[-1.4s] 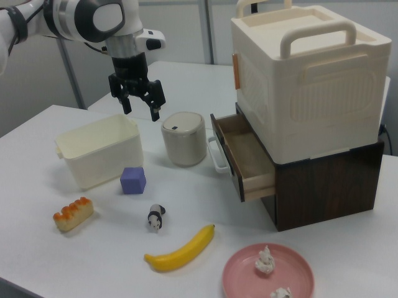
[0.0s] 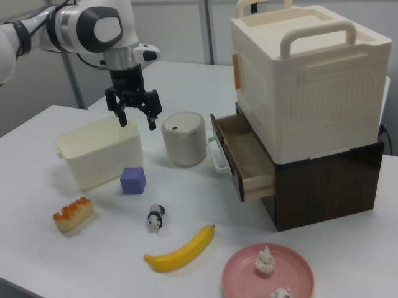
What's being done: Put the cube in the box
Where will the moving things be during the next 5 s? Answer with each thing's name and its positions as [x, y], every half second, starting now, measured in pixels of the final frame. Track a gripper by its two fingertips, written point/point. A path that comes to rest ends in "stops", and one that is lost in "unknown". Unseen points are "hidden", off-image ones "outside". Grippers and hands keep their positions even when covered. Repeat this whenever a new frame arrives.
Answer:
purple cube: [133, 181] [133, 181] [133, 180] [132, 180] [131, 180] [131, 159] [131, 142] hidden hidden hidden hidden
black robot gripper: [124, 125]/[152, 129] [121, 143]/[152, 144] [120, 158]/[150, 157] [120, 173]/[147, 170] [121, 187]/[144, 184] [120, 166]/[143, 163] [117, 146]/[139, 144] [105, 139]/[130, 137] [94, 132]/[121, 130] [112, 128]/[138, 128] [139, 125]/[164, 129]

